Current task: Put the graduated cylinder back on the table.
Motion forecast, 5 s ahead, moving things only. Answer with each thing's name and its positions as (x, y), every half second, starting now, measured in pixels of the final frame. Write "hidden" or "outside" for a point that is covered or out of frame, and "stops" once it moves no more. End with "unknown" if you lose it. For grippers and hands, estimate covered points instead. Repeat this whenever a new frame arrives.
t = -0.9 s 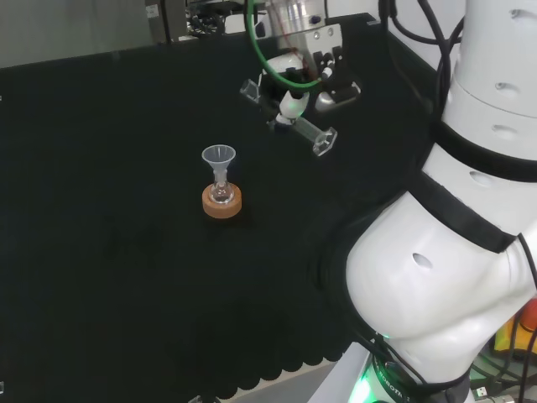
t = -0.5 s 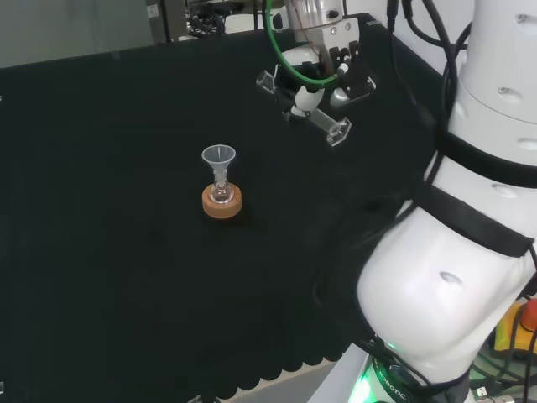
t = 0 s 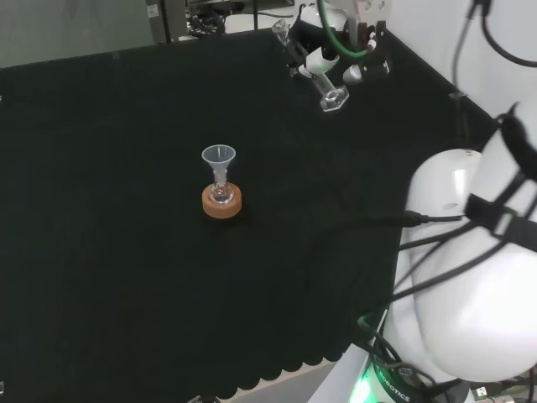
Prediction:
clear glass graduated cylinder: (309, 66) (282, 106) (275, 110) (267, 113) (265, 118) (265, 121) (264, 126) (264, 128) (264, 127) stops
robot's hand: (296, 70) (269, 106) (262, 106) (255, 110) (251, 115) (252, 119) (252, 123) (251, 126) (249, 123) (247, 115) (250, 103)

